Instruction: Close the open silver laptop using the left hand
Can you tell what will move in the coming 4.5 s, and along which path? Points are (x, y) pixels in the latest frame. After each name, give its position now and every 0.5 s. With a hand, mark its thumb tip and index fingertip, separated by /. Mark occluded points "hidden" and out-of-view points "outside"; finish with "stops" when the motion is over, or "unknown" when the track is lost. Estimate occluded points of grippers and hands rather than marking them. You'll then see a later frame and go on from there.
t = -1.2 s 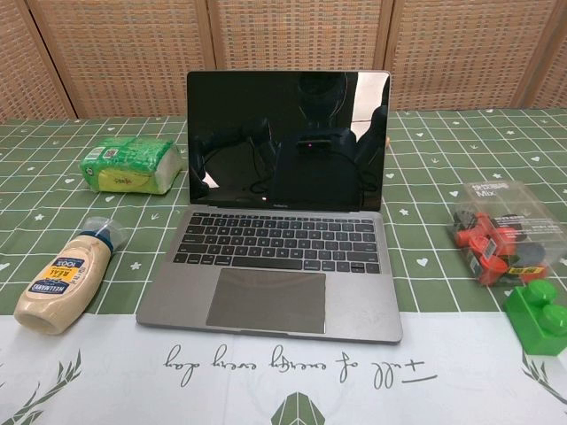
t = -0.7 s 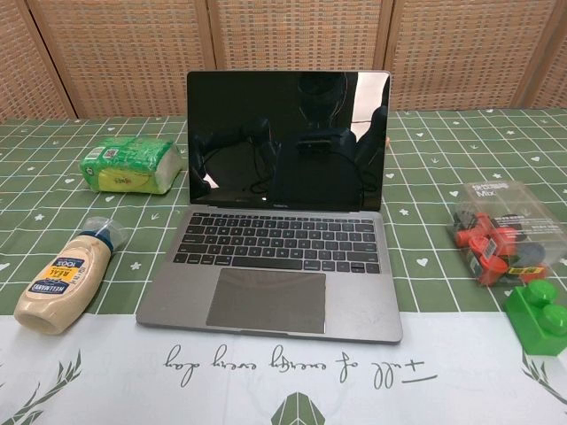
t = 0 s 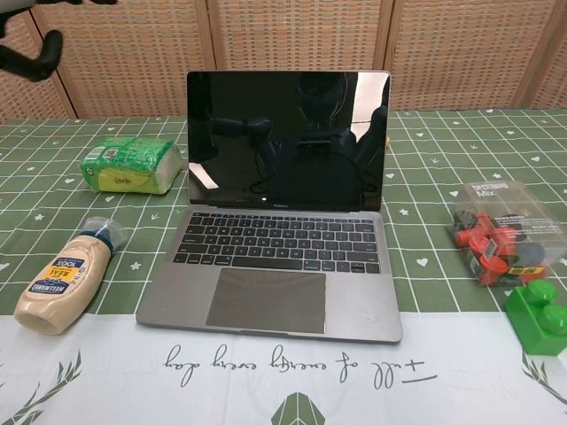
silver laptop: (280, 212) (280, 212) (280, 212) (280, 212) (282, 212) (283, 221) (280, 250) (278, 271) (277, 276) (277, 276)
left robot hand: (55, 33)/(115, 2) (186, 16)/(230, 19) (258, 39)/(284, 55) (282, 53)/(300, 70) (293, 53)/(305, 74) (294, 70)/(303, 96) (266, 139)/(271, 177) (240, 215)/(245, 256) (232, 253)/(239, 291) (214, 251)/(255, 223)

